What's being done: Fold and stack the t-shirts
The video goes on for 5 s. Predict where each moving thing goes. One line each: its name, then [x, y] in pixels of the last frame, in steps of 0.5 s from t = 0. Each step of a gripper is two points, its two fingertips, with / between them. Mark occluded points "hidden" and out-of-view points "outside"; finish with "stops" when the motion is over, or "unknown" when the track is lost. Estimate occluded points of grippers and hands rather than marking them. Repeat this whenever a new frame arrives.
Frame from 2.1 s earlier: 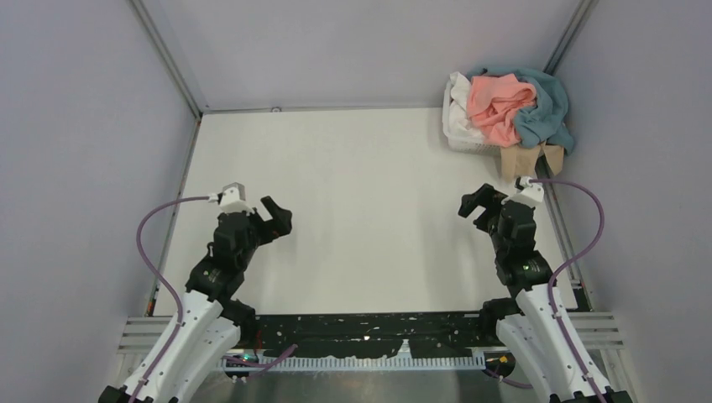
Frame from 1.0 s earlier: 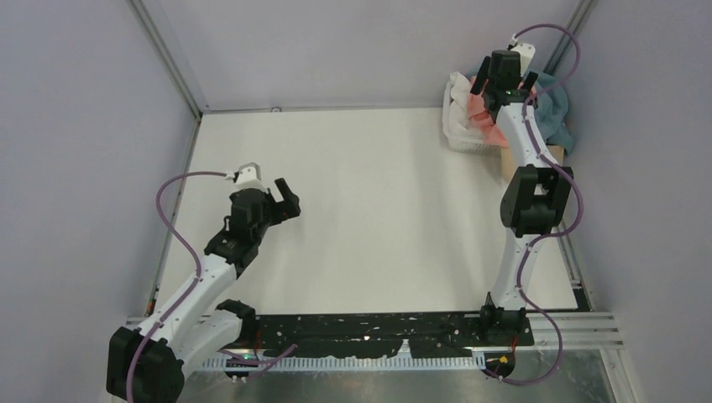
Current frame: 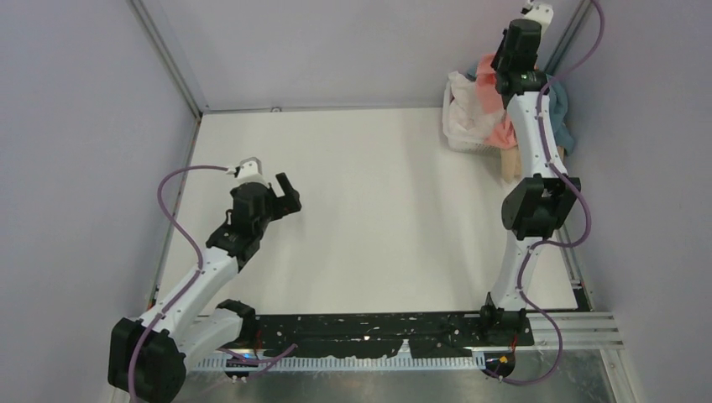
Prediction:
salmon pink t-shirt: [502, 98] [416, 64] [361, 90] [352, 164] [360, 226] stops
teal blue t-shirt: [534, 107] [506, 118] stops
white t-shirt: [468, 109] [453, 127] [445, 129] hidden [444, 129] stops
robot's left gripper: [267, 201]/[295, 192] [261, 203]/[290, 192] [251, 211]/[280, 198] [234, 231]/[261, 212] [253, 231]/[279, 215] [267, 231]/[291, 214] [290, 213]/[293, 211] stops
robot's right gripper: [505, 52]/[506, 53] outside [359, 24]/[360, 23] [324, 116]/[326, 115] [433, 198]/[465, 196] [440, 192]/[472, 197] [439, 192]/[471, 197] [422, 230]/[451, 234] [412, 230]/[439, 235] [409, 214]/[435, 221] [422, 213]/[436, 217]

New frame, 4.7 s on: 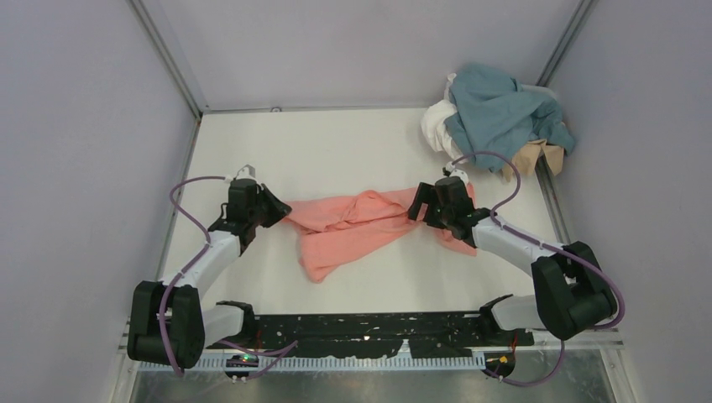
salmon pink t-shirt: [365, 226] [365, 226] [366, 219] [362, 188] [351, 185] [342, 201] [339, 186] [333, 166] [328, 146] [330, 160] [337, 176]
robot's left gripper: [289, 208]/[289, 208] [288, 209]/[288, 209] [287, 208]/[287, 208] [256, 135]/[256, 135] [181, 140]/[181, 140] [144, 138]/[144, 138] [204, 42]/[204, 42] [178, 18]/[178, 18] [259, 152]/[259, 152] [271, 208]/[271, 208] [269, 237]/[269, 237]
robot's right gripper: [410, 212]/[436, 219] [430, 215]/[434, 216] [434, 207]/[435, 208] [452, 125]/[453, 126] [529, 115]/[530, 115] [563, 109]/[564, 109] [461, 64]/[462, 64] [456, 30]/[457, 30] [429, 134]/[430, 134] [437, 167]/[438, 167] [453, 196]/[454, 196]

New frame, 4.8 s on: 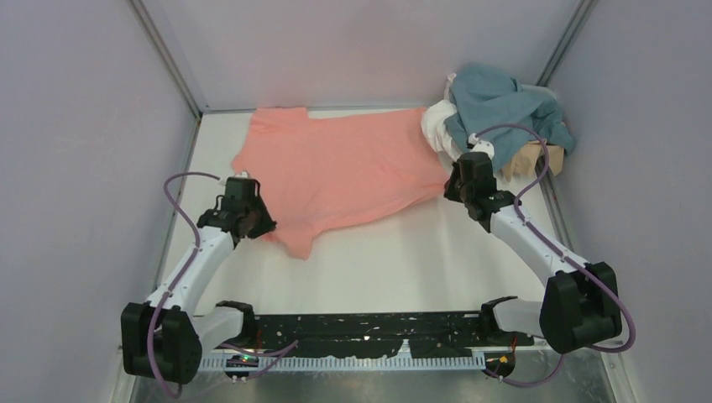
salmon pink t-shirt: [335, 171] [340, 187] [343, 195] [344, 196] [342, 199] [342, 201] [342, 202] [341, 203] [339, 205] [339, 204] [341, 199]
robot's left gripper: [273, 226]/[273, 226] [270, 253]/[271, 253] [257, 270]/[288, 256] [303, 260]/[330, 253] [297, 286]/[326, 278] [274, 305]/[304, 292] [292, 239]/[324, 232] [264, 275]/[292, 260] [261, 245]/[290, 229] [280, 210]/[305, 195] [287, 191]/[311, 177]
robot's right gripper: [448, 185]/[449, 186] [461, 213]/[462, 213] [462, 225]/[495, 233] [424, 218]/[451, 222] [412, 227]/[439, 232] [422, 230]/[450, 236] [420, 219]/[448, 224] [421, 223]/[449, 229] [423, 219]/[450, 224] [415, 213]/[442, 219] [411, 207]/[437, 214]

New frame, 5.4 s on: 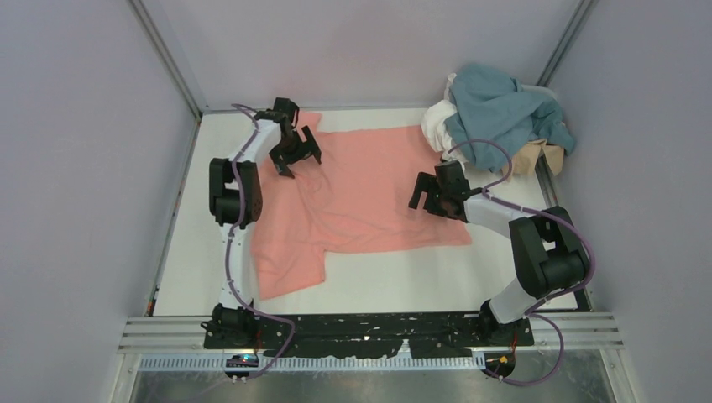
robot's left gripper: [296, 176]/[320, 162] [289, 186]/[314, 173] [261, 276]/[291, 261] [257, 300]/[281, 277] [266, 290]/[276, 281] [276, 282]/[276, 282] [275, 282]/[275, 282] [272, 286]/[272, 286] [272, 280]/[272, 280] [278, 272]/[278, 272] [280, 226]/[280, 226]
robot's right gripper: [412, 204]/[438, 211] [416, 206]/[443, 213] [432, 227]/[460, 235] [432, 229]/[460, 237] [432, 230]/[460, 239] [443, 231]/[472, 241] [456, 241]/[471, 248] [463, 246]/[464, 247] [464, 266]/[464, 266] [464, 266]/[465, 266] [459, 230]/[459, 230]

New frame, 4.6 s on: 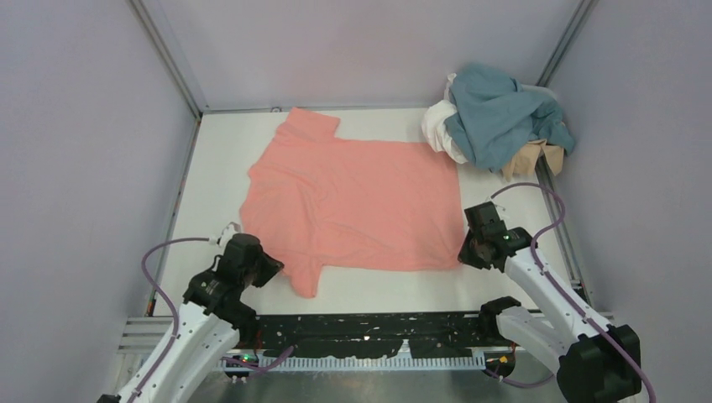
salmon pink t-shirt: [345, 205] [349, 195] [351, 187] [350, 183] [350, 181] [350, 181] [349, 185] [347, 206] [345, 220] [344, 227] [344, 227]
robot's left gripper: [281, 265]/[281, 265] [277, 217]/[277, 217] [276, 193]/[276, 193] [269, 184]/[269, 184] [266, 183]/[278, 172] [269, 217]/[291, 196] [267, 227]/[288, 206] [264, 252]/[284, 230] [256, 276]/[276, 252] [264, 271]/[283, 248] [274, 260]/[292, 238]
robot's right gripper: [463, 260]/[463, 260] [459, 225]/[459, 225] [458, 204]/[459, 204] [461, 197]/[462, 197] [454, 194]/[469, 201] [429, 198]/[456, 207] [416, 213]/[441, 221] [421, 238]/[446, 247] [428, 264]/[456, 273] [428, 259]/[455, 267] [424, 257]/[451, 264]

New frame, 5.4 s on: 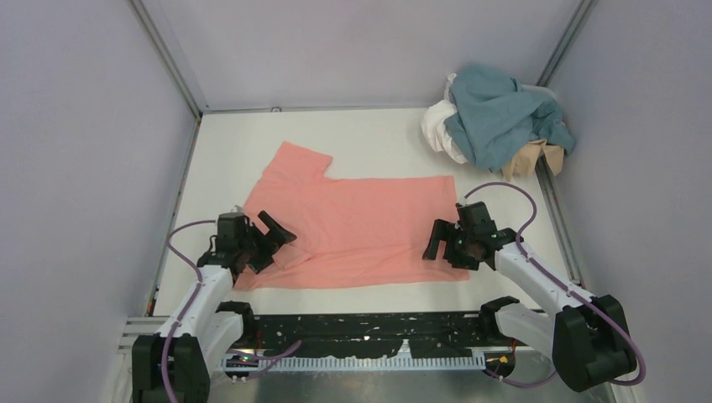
salmon pink t-shirt: [344, 227] [344, 227] [344, 227] [344, 227] [344, 228] [345, 230] [347, 241] stops
robot's left gripper: [276, 258]/[294, 237] [280, 248]/[298, 227] [286, 223]/[306, 203] [283, 242]/[305, 224] [284, 261]/[305, 244] [284, 266]/[305, 249] [282, 273]/[304, 256] [274, 269]/[297, 251] [266, 178]/[291, 160] [268, 137]/[291, 121] [274, 152]/[295, 136]
robot's right gripper: [424, 257]/[451, 264] [425, 256]/[452, 264] [427, 253]/[454, 261] [420, 243]/[448, 247] [421, 257]/[450, 263] [425, 272]/[453, 279] [427, 291]/[457, 299] [433, 263]/[464, 271] [435, 199]/[466, 207] [436, 190]/[465, 200] [432, 189]/[461, 199]

